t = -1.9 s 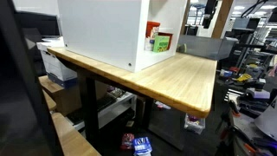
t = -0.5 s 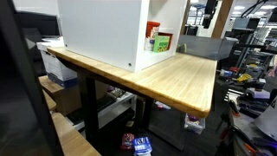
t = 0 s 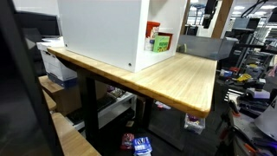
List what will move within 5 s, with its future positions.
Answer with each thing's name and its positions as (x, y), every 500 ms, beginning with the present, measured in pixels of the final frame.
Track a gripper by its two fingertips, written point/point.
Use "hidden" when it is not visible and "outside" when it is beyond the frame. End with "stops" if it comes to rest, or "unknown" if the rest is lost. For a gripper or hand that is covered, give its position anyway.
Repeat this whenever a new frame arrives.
gripper: (206, 29)/(204, 26) (206, 29)/(204, 26) (206, 29)/(204, 26) (205, 31)/(204, 29) (200, 39)/(199, 37) (194, 40)/(192, 37) (192, 36)/(190, 32) (186, 28)/(185, 23) (182, 23)/(180, 16) (178, 27)/(175, 22) (172, 27)/(168, 21)

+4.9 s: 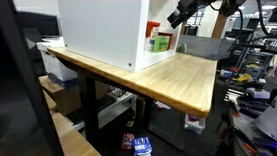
gripper: (172, 27)/(169, 22) (167, 25)/(163, 20) (162, 29)/(157, 23) (155, 27)/(148, 21) (148, 24)/(139, 19) (145, 25)/(136, 21) (143, 24)/(133, 19) (139, 26)/(131, 24) (136, 29)/(133, 29) (138, 29)/(135, 29) (147, 30)/(145, 30)

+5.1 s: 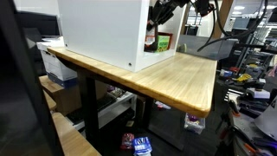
dark bottle with orange label: (149, 32) (164, 32) (179, 27) (194, 23) (203, 11) (207, 1) hidden hidden hidden hidden hidden
gripper: (150, 31)/(148, 30) (164, 32)/(163, 31) (179, 28)/(178, 27) (194, 23)/(193, 22) (204, 11)/(202, 10) outside outside outside outside outside outside

